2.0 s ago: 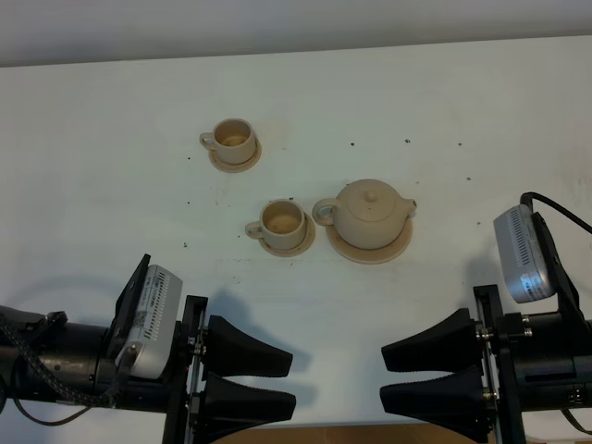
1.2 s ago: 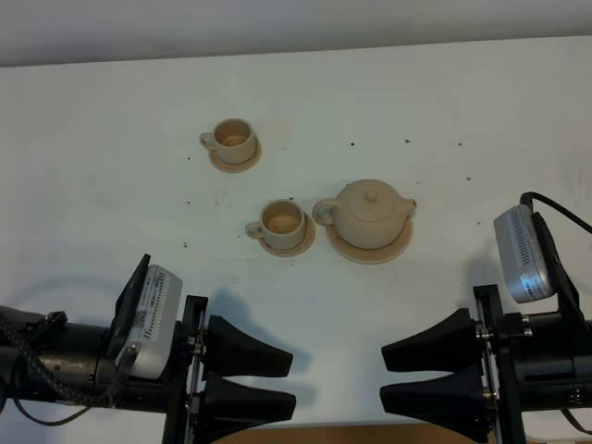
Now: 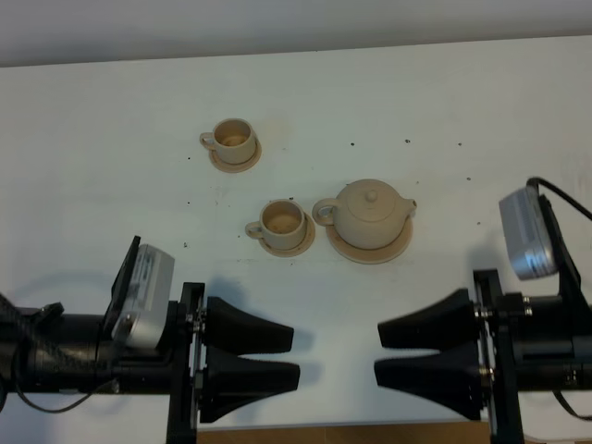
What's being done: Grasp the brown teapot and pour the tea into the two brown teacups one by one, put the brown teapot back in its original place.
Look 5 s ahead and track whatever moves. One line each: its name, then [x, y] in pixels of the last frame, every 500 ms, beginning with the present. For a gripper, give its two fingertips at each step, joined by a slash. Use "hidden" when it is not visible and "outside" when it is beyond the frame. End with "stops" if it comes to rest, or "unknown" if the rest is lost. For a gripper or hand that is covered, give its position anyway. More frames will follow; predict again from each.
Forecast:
left gripper: [292, 339]/[299, 376] [187, 348]/[179, 395] [83, 356]/[58, 414] [48, 375]/[22, 426] [35, 398]/[12, 436] [27, 416]/[6, 442] [36, 412]/[12, 442] [25, 407]/[0, 442] outside outside outside
right gripper: [379, 335]/[376, 373] [386, 284]/[376, 316] [392, 232]/[377, 260] [398, 209]/[380, 235] [404, 195]/[384, 220] [409, 183]/[388, 207] [411, 179]/[388, 202] [408, 175]/[386, 198] [395, 156]/[373, 178] [382, 136]/[359, 158] [351, 155]/[332, 174]

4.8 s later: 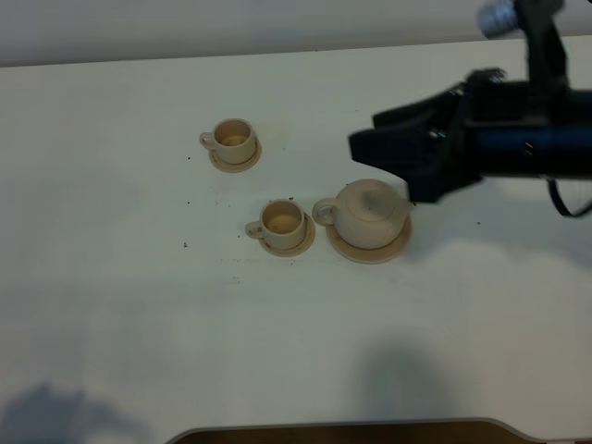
right gripper: [375, 125]/[352, 146] [315, 200]/[303, 216] [335, 228]/[329, 247] [325, 215]/[318, 233] [314, 202]/[308, 219] [284, 107]/[274, 119] [292, 75]/[282, 85] [343, 136]/[337, 151] [335, 110]/[327, 123] [312, 63]/[298, 72] [305, 42]/[290, 51]

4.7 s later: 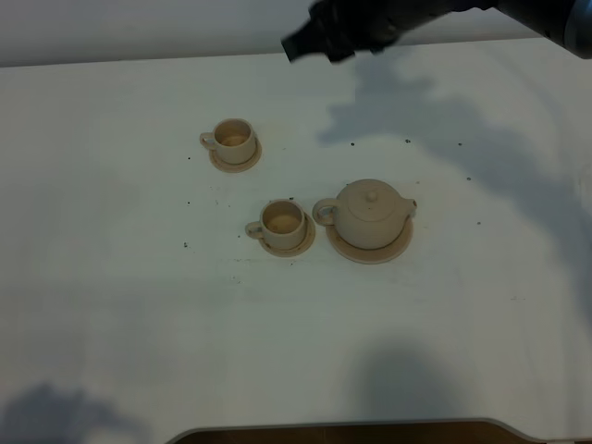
right gripper: [302, 42]/[286, 50] [308, 43]/[293, 52] [315, 44]/[301, 53] [320, 52]/[308, 63] [316, 90]/[312, 104] [311, 127]/[316, 144] [312, 163]/[323, 183] [340, 186]/[341, 210] [298, 163]/[293, 180] [283, 147]/[277, 162] [295, 167]/[291, 185]

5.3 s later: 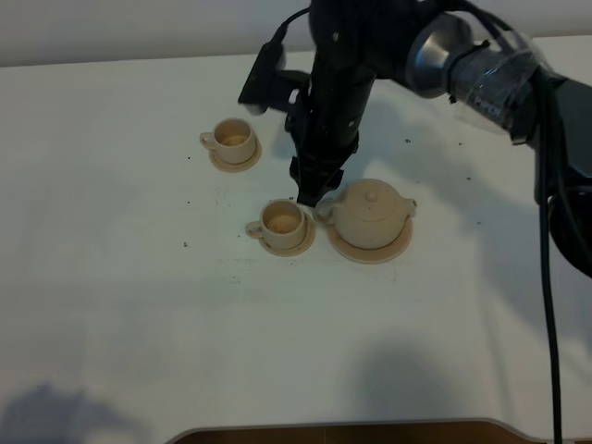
brown teapot: [368, 214] [368, 214] [368, 214] [368, 214] [368, 214] [369, 214] [370, 215] [373, 221] [373, 227] [370, 232] [367, 236]
large round brown saucer: [369, 230] [369, 230] [369, 230] [369, 230] [369, 230] [369, 230] [369, 230] [370, 233] [371, 238] [369, 242] [365, 245]
right gripper: [306, 181]/[306, 201] [305, 201]/[305, 220] [309, 206]/[309, 226] [314, 211]/[313, 232] [317, 214]/[315, 235] [314, 215]/[311, 237] [314, 220]/[311, 242] [322, 240]/[318, 262] [330, 261]/[326, 282] [339, 276]/[336, 297] [350, 289]/[346, 310]

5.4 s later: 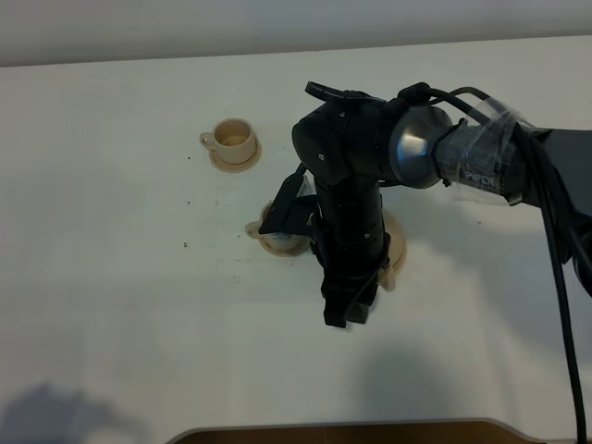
brown teapot: [364, 240] [364, 240] [364, 240] [364, 240] [364, 240] [364, 240] [365, 240] [366, 237] [355, 198] [341, 153] [301, 127]
right gripper: [358, 299]/[354, 320] [349, 284]/[326, 309] [382, 257]/[344, 277] [404, 249]/[366, 266] [408, 255]/[372, 274] [410, 259]/[376, 279] [405, 266]/[387, 277] [404, 264]/[391, 271] [394, 225]/[383, 232] [381, 179]/[371, 186] [343, 147]/[335, 154]

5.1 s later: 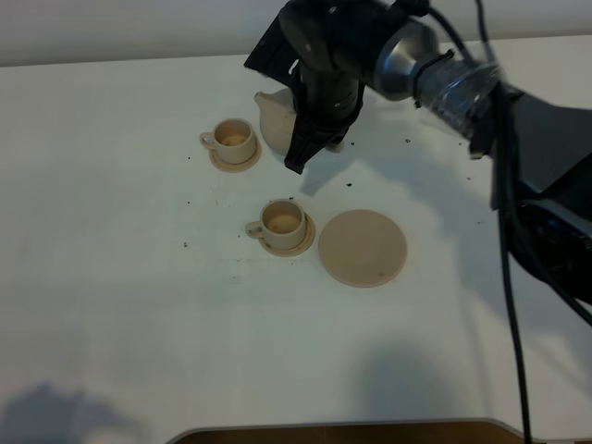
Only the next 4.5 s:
brown teapot: [295, 123] [290, 121] [284, 119] [280, 116] [276, 111] [274, 106] [273, 102] [270, 95] [265, 86] [265, 81]
right gripper: [337, 142]/[329, 149] [331, 132]/[326, 141] [325, 123]/[322, 132] [320, 115]/[319, 125] [317, 108]/[317, 117] [313, 97]/[316, 106] [308, 87]/[312, 95] [302, 73]/[307, 81] [296, 60]/[302, 68] [295, 55]/[301, 62]

